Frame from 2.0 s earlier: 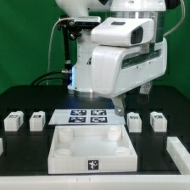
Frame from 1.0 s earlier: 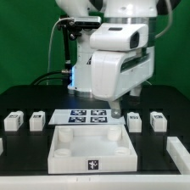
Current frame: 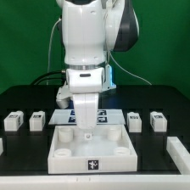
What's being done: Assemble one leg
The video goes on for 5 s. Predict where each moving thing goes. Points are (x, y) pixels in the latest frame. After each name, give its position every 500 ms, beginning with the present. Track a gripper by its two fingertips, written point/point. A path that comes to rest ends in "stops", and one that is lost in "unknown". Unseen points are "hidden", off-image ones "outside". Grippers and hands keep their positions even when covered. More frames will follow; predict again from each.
white square tabletop: (92, 149) (92, 149) (90, 150) (109, 153) (129, 156) (137, 158) stops
gripper: (87, 137)/(87, 125) (87, 133)/(87, 129) (87, 132)/(87, 130) (94, 133)/(94, 132) (121, 139)/(121, 137) (127, 141)/(127, 140) (127, 145)/(125, 137) (127, 148)/(124, 135) (126, 136)/(125, 125) (143, 120)/(156, 112) (143, 119)/(167, 113)

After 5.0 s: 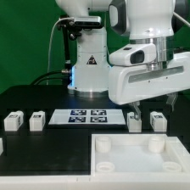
white table leg with tags: (159, 121) (159, 121) (159, 121) (159, 121) (159, 121) (159, 121) (160, 121) (158, 120) (157, 113) (157, 103) (157, 93)
gripper: (143, 119)/(167, 113) (145, 116)/(173, 113) (147, 113)/(174, 111) (146, 114)/(173, 112) (149, 118)/(175, 116) (150, 123)/(175, 121) (156, 122)/(169, 122) (156, 122)/(168, 122) (153, 109)/(165, 107) (151, 87)/(164, 85) (153, 89)/(167, 86)

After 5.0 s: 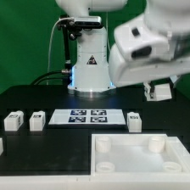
white table leg with tags: (157, 93) (163, 92) (159, 98) (159, 105) (170, 131) (173, 142) (174, 146) (174, 148) stops
gripper: (153, 89)/(167, 86) (155, 83)/(172, 81) (149, 83)/(166, 82) (149, 89)/(167, 88) (159, 118)/(176, 116) (163, 127)/(180, 125) (164, 135)/(180, 133) (164, 135)/(181, 133) (154, 138)/(188, 132) (154, 138)/outside (156, 129)/outside

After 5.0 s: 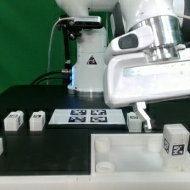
gripper: (156, 129)/outside (158, 132)/outside (157, 137)/outside (163, 136)/(185, 130) (165, 134)/(184, 132) (166, 131)/(182, 135) (175, 130)/(184, 136) (163, 130)/outside (151, 137)/outside (158, 140)/(188, 135) (164, 137)/(182, 138)

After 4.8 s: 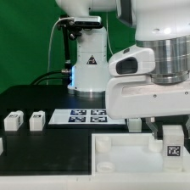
gripper: (163, 138)/(182, 137) (168, 136)/(184, 139) (181, 135)/(188, 141) (165, 134)/outside (156, 139)/outside (161, 140)/(185, 136) (163, 137)/(180, 139) (167, 134)/(177, 139) (166, 134)/(180, 140) (153, 137)/outside (152, 142)/outside

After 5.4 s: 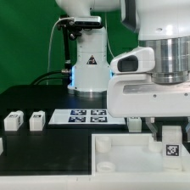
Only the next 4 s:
gripper: (163, 140)/(181, 140) (165, 136)/(179, 141) (170, 137)/(177, 144) (160, 137)/outside (156, 142)/outside (163, 142)/(188, 142) (169, 139)/(184, 144) (175, 138)/(181, 146) (167, 136)/outside

